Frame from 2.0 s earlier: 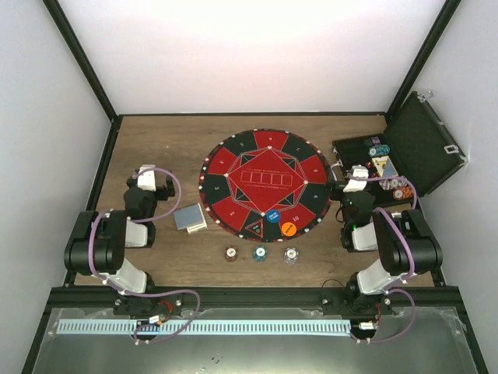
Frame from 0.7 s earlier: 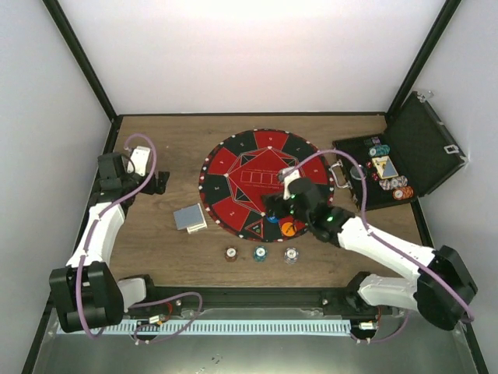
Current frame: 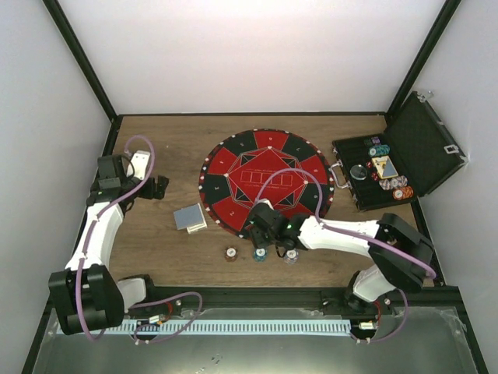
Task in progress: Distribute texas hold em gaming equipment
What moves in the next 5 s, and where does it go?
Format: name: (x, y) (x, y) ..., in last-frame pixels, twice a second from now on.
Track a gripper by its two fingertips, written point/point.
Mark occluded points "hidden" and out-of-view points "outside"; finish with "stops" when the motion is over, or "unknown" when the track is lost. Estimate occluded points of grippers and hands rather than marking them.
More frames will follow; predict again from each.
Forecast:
blue small blind button: hidden hidden hidden (272, 216) (272, 216) hidden hidden hidden hidden hidden (265, 147)
robot's left gripper: (141, 175)/(168, 180) (141, 174)/(168, 179) (142, 175)/(168, 180) (141, 177)/(168, 180) (140, 179)/(167, 183) (141, 179)/(167, 183) (145, 177)/(171, 181) (147, 176)/(172, 181) (147, 172)/(172, 177) (152, 177)/(175, 181) (154, 182)/(177, 189)
robot's right gripper: (252, 234)/(268, 228) (253, 234)/(266, 228) (250, 227)/(258, 223) (229, 205)/(236, 201) (216, 198)/(230, 191) (256, 216)/(277, 209) (269, 224)/(285, 219) (270, 209)/(278, 206) (266, 166)/(272, 165) (262, 154)/(271, 152) (270, 184)/(287, 181)

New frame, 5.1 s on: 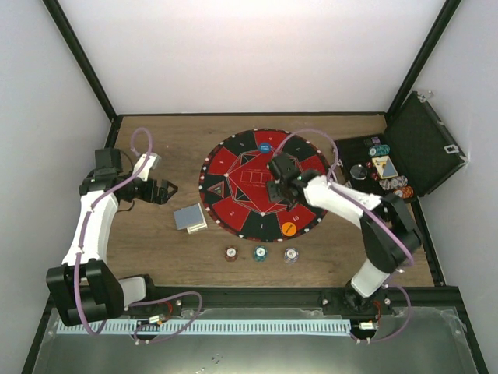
orange big blind button: (289, 229) hidden hidden (297, 224) (297, 224) hidden hidden hidden (303, 215) stops
robot's left gripper: (155, 181)/(177, 189) (155, 181)/(177, 188) (154, 178)/(176, 186) (153, 178)/(176, 186) (152, 178)/(175, 186) (151, 177)/(174, 185) (151, 177)/(174, 185) (149, 177)/(173, 185) (138, 180)/(164, 186) (133, 179)/(159, 185) (133, 179)/(159, 185)
robot's right gripper: (269, 191)/(285, 188) (277, 229)/(288, 226) (284, 228)/(293, 227) (294, 212)/(301, 211) (286, 214)/(307, 214) (290, 230)/(308, 231) (295, 220)/(309, 221) (273, 208)/(297, 206) (221, 250)/(247, 237) (221, 256)/(240, 245) (224, 255)/(237, 248)

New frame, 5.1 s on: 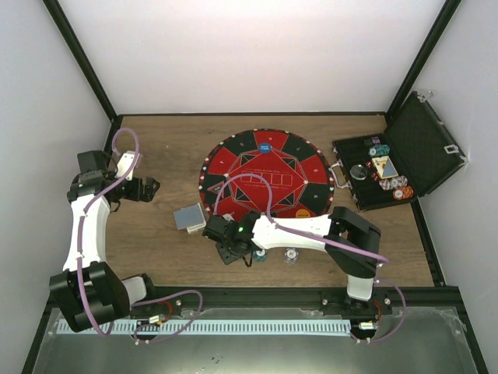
robot's right gripper: (225, 254)/(237, 248) (223, 252)/(235, 246) (216, 227)/(228, 221) (219, 194)/(231, 190) (219, 195)/(230, 191) (230, 200)/(241, 197) (237, 193)/(249, 190) (236, 196)/(253, 191) (234, 200)/(247, 195) (225, 199)/(239, 193) (223, 203)/(247, 192)

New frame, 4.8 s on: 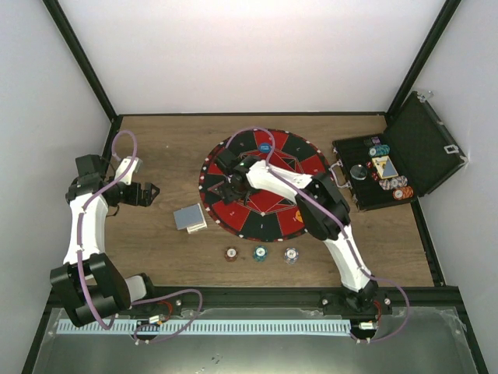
red and black poker chip: (231, 253) (231, 253) hidden hidden hidden hidden hidden hidden hidden hidden (275, 153)
robot's right gripper: (226, 199)/(248, 191) (215, 243)/(235, 229) (223, 255)/(239, 244) (222, 256)/(237, 246) (223, 257)/(236, 249) (224, 257)/(235, 250) (225, 250)/(236, 243) (250, 168)/(262, 165) (270, 155)/(281, 154) (270, 153)/(281, 152) (267, 150)/(289, 147)

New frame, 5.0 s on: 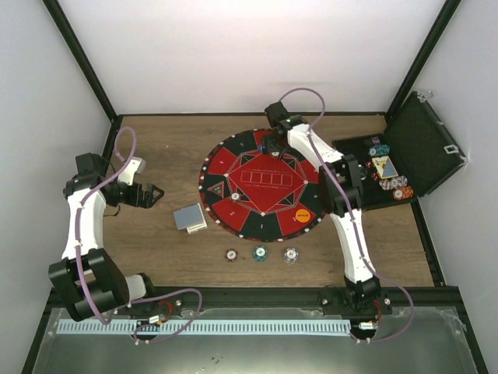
red and black poker chip: (231, 255) (231, 255) hidden hidden hidden hidden hidden hidden hidden (289, 223) hidden
robot's right gripper: (267, 149)/(289, 146) (219, 224)/(244, 209) (218, 256)/(241, 241) (223, 262)/(239, 251) (224, 259)/(234, 252) (222, 253)/(233, 245) (257, 215)/(269, 211) (281, 226)/(293, 222) (282, 224)/(295, 220) (267, 215)/(286, 209) (248, 252)/(269, 241)

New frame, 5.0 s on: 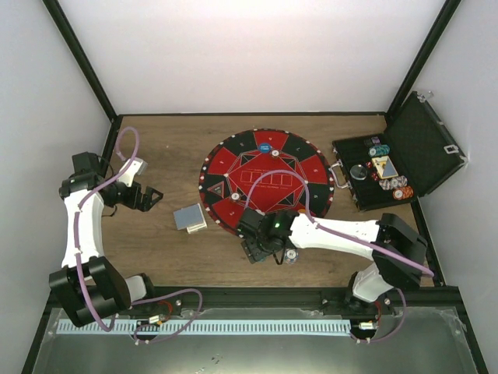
robot's right gripper: (249, 252)/(270, 242) (252, 255)/(267, 247) (253, 255)/(266, 248) (254, 255)/(266, 249) (245, 243)/(257, 237) (219, 218)/(230, 213) (225, 214)/(236, 210) (227, 219)/(245, 212) (243, 249)/(266, 238) (249, 255)/(265, 248) (252, 254)/(264, 249)

